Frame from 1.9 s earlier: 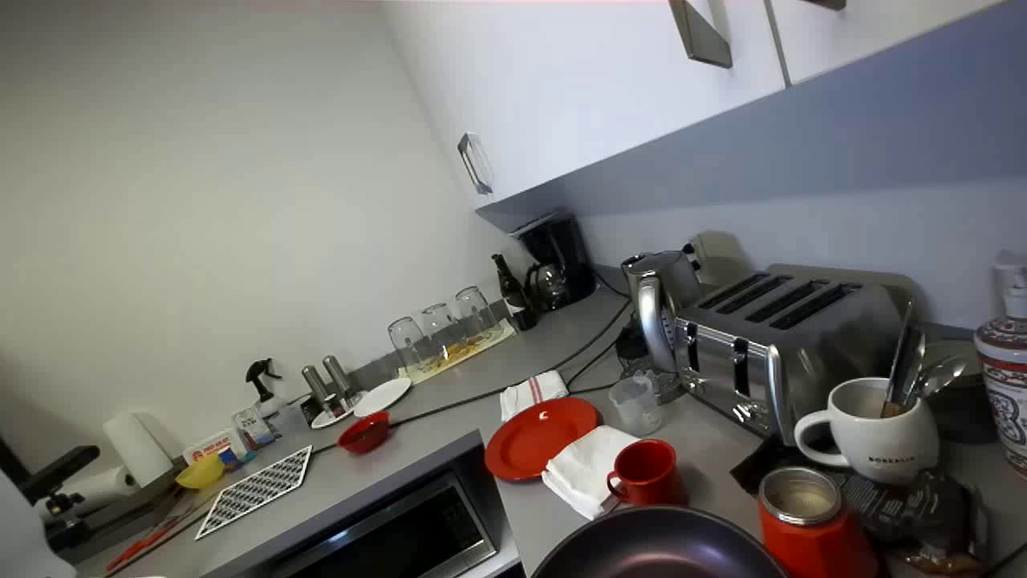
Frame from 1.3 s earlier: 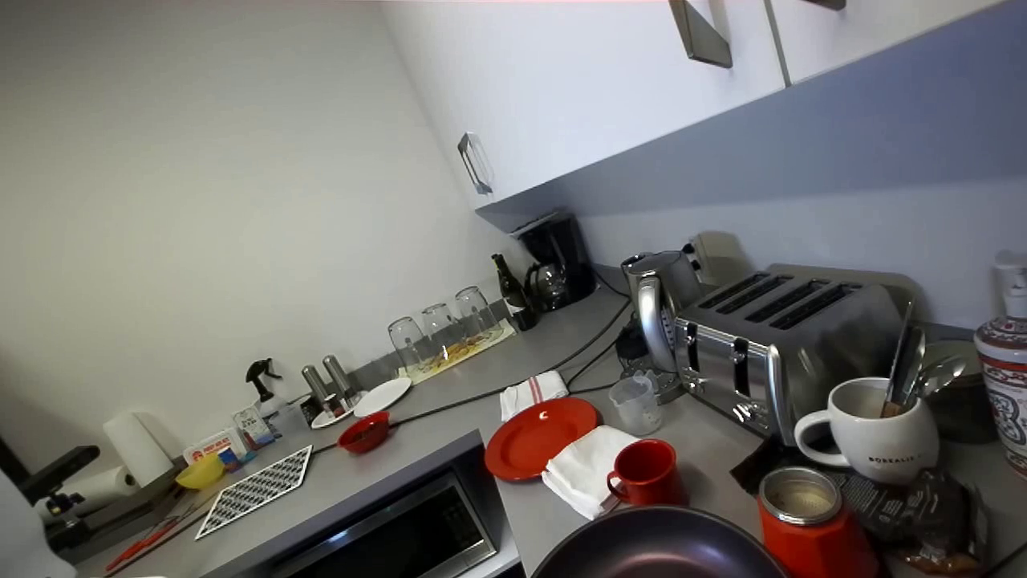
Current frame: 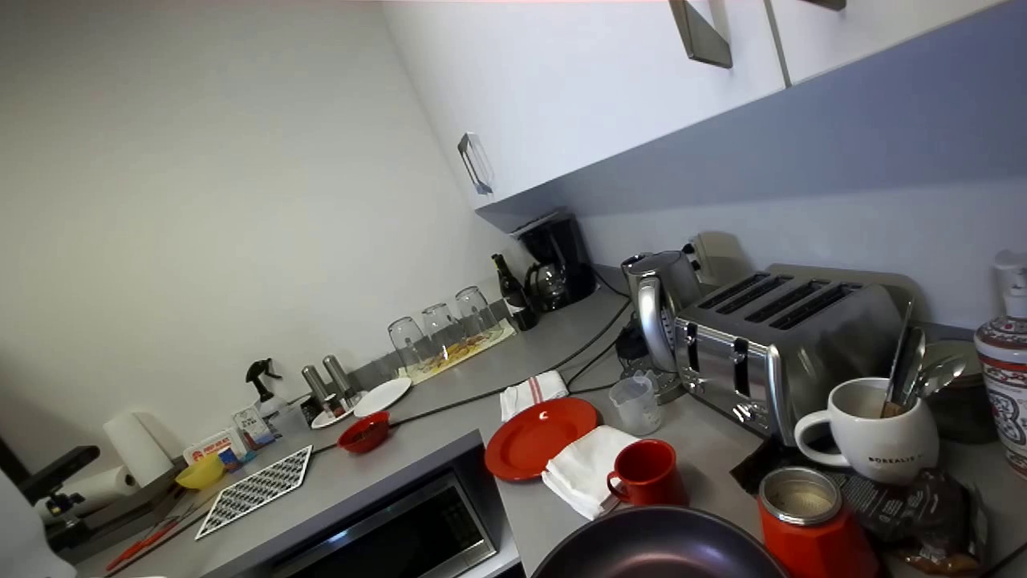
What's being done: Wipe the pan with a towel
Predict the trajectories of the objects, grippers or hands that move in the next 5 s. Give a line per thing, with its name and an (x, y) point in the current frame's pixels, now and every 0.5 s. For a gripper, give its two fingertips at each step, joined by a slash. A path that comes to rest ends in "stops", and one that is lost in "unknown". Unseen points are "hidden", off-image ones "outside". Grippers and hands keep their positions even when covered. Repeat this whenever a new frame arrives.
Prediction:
gripper: outside outside outside outside outside (469, 548)/(409, 575) (469, 518)/(413, 557) (470, 519)/(414, 558) (475, 508)/(420, 547) (487, 464)/(439, 500) (530, 424)/(484, 460)

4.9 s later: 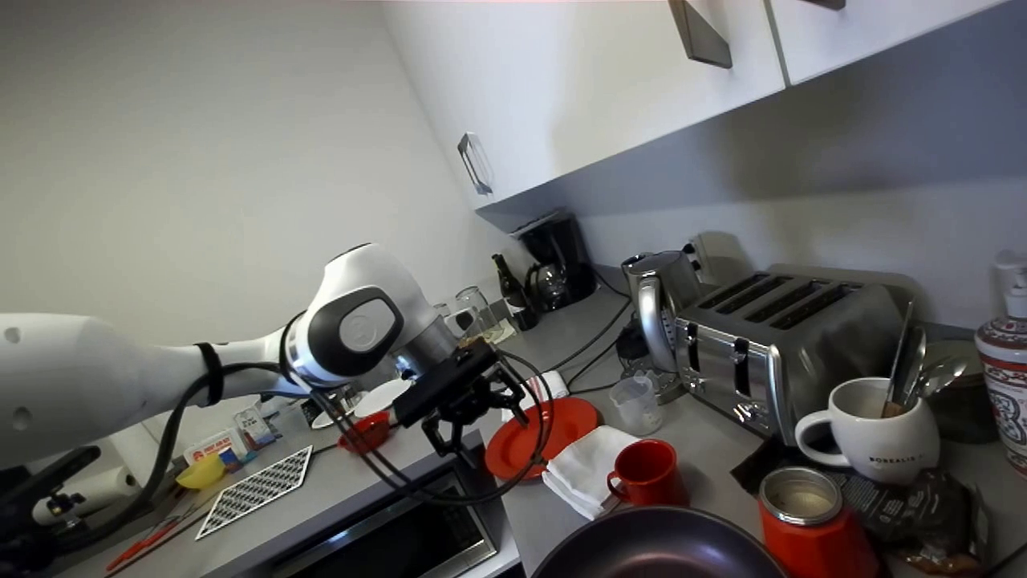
gripper: (526, 428)/(479, 463) (541, 422)/(495, 457) (557, 455)/(511, 487) (563, 464)/(519, 496) (563, 462)/(519, 494) (573, 466)/(530, 499) (585, 465)/(551, 502) (594, 451)/(567, 492) (600, 458)/(574, 499) (601, 472)/(589, 490) (602, 460)/(584, 489)

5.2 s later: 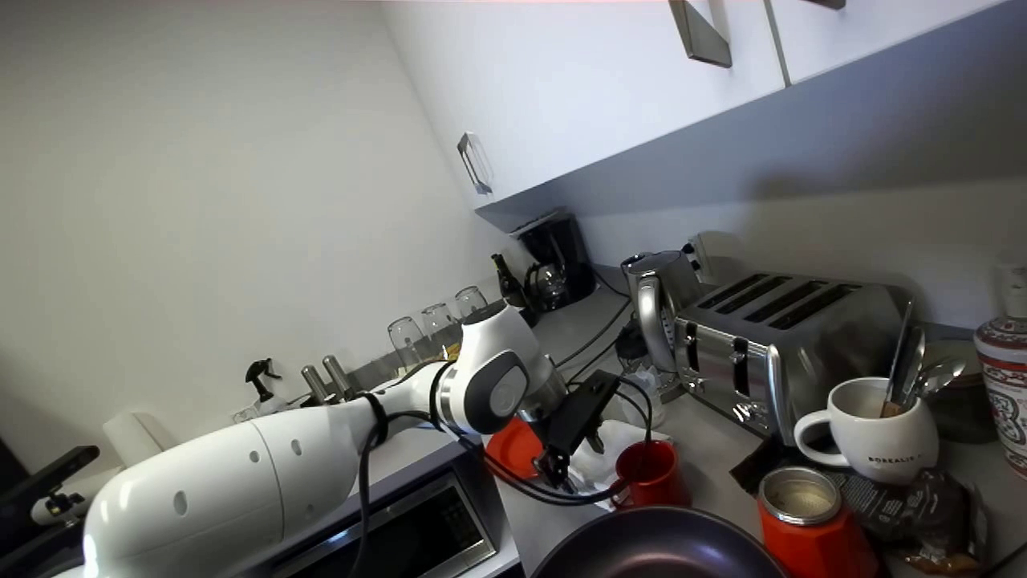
white towel with red stripes: (611, 461) (611, 462) (611, 462) (610, 464) (605, 462) (596, 456) (588, 446) (584, 439) (586, 442) (599, 457) (562, 458)
gripper: (599, 455)/(575, 493) (596, 482)/(564, 519) (597, 483)/(567, 518) (592, 491)/(580, 506) (588, 487)/(585, 492) (576, 437)/(573, 442) (568, 412)/(565, 417) (562, 384)/(559, 389) (574, 395)/(571, 400) (572, 405)/(568, 410) (546, 395)/(541, 400)

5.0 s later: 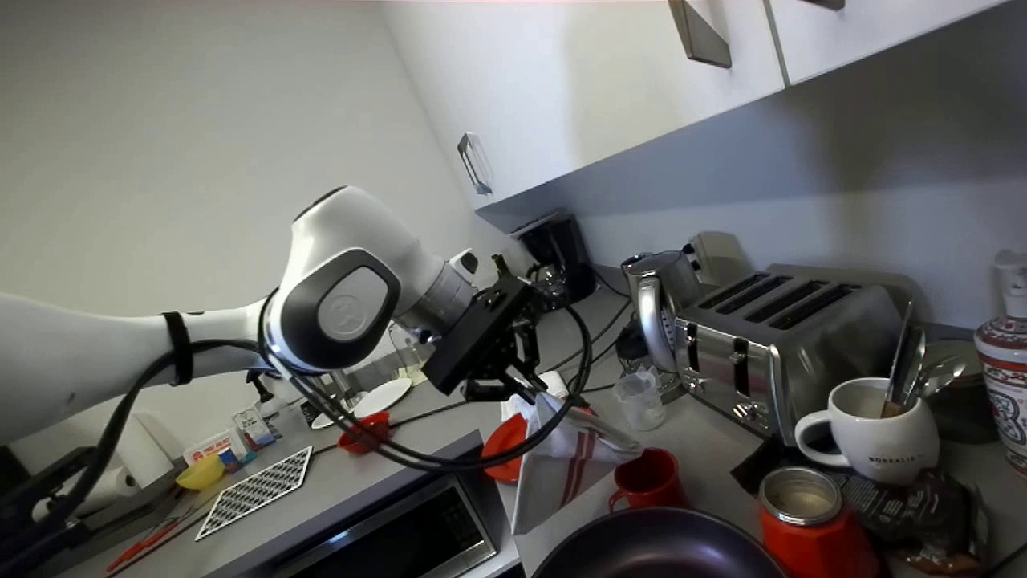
white towel with red stripes: (562, 458) (577, 504) (594, 560) (599, 572) (631, 572) (648, 573) hidden hidden (644, 567) (661, 568) (659, 566)
gripper: (546, 395)/(541, 400) (559, 436)/(554, 441) (593, 534)/(586, 540) outside outside outside outside outside outside outside outside

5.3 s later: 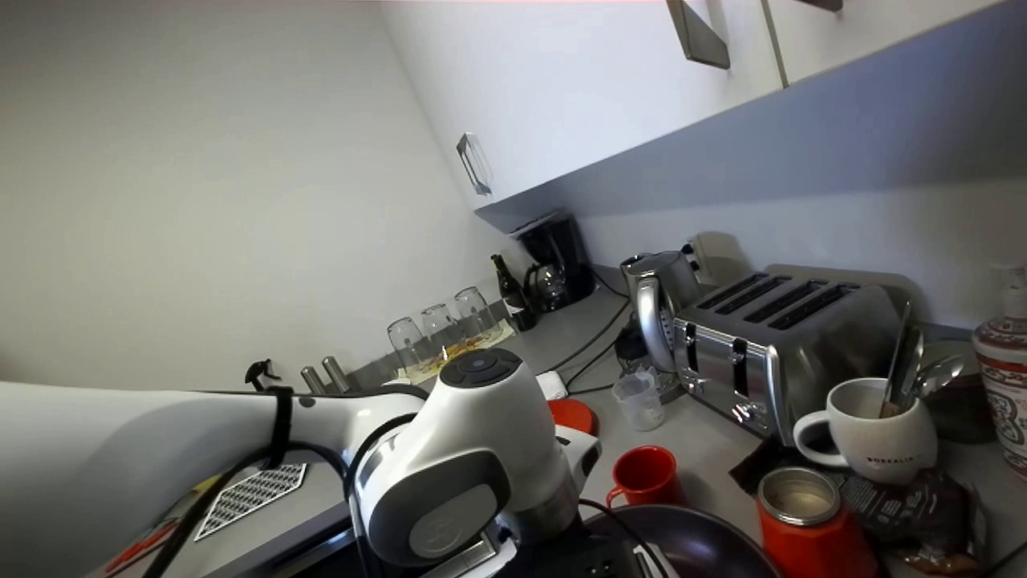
white towel with red stripes: (658, 565) (625, 567) hidden hidden hidden hidden (651, 572) (623, 566) (604, 562) (606, 559) (587, 539)
dark frying pan: (656, 549) (646, 552) (628, 554) (623, 554) stops
gripper: outside outside outside outside outside outside (593, 542)/(586, 543) outside outside outside (556, 505)/(550, 507)

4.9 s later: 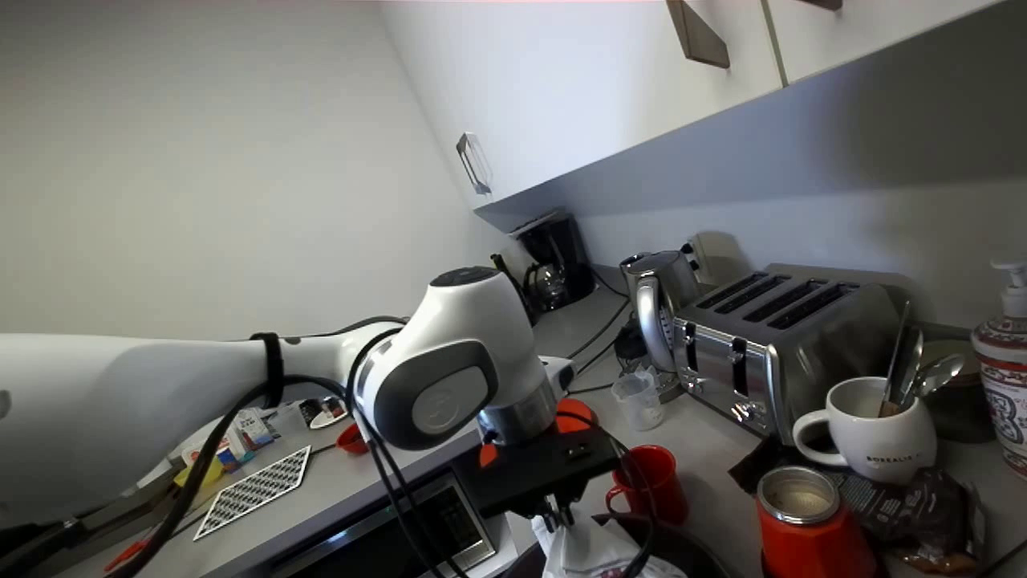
white towel with red stripes: (599, 552) (554, 502) (524, 463) (529, 455) (554, 465) (555, 447) (568, 474) (575, 484) (581, 490) stops
gripper: (569, 529)/(562, 532) (523, 441)/(517, 445) (493, 390)/(488, 394) (511, 398)/(507, 402) (544, 412)/(539, 416) (538, 389)/(534, 393) (561, 423)/(557, 427) (583, 466)/(579, 470) (591, 469)/(572, 487) (600, 457)/(560, 492) (601, 444)/(561, 481)

